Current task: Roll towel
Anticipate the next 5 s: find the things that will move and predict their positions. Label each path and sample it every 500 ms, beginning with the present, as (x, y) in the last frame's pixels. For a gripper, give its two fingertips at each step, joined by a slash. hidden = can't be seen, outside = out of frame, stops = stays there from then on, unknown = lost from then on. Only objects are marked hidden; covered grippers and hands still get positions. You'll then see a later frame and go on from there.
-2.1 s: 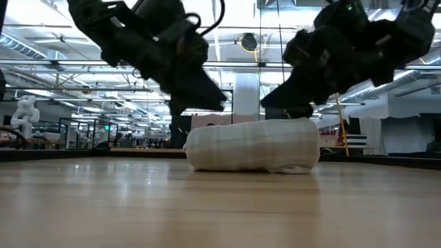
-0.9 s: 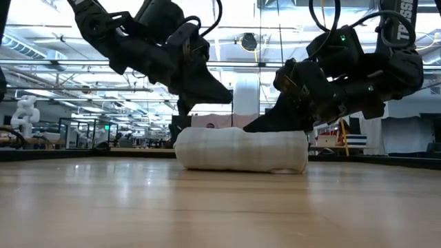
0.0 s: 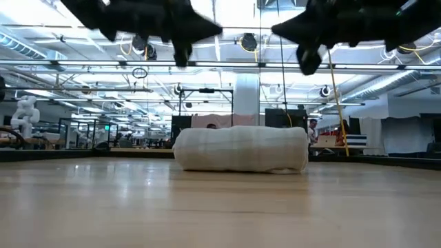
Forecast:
robot's left gripper: (223, 35)/(223, 31) outside (169, 21)/(169, 21) (159, 44)/(159, 44) (132, 58)/(132, 58) (118, 65)/(118, 65) (113, 67)/(113, 67) (109, 63)/(109, 63) (107, 55)/(107, 55) stops
robot's right gripper: (270, 31)/(270, 31) (311, 14)/(311, 14) (348, 5)/(348, 5) (353, 26)/(353, 26) (357, 51)/(357, 51) (355, 61)/(355, 61) (352, 67)/(352, 67) (357, 53)/(357, 53) stops

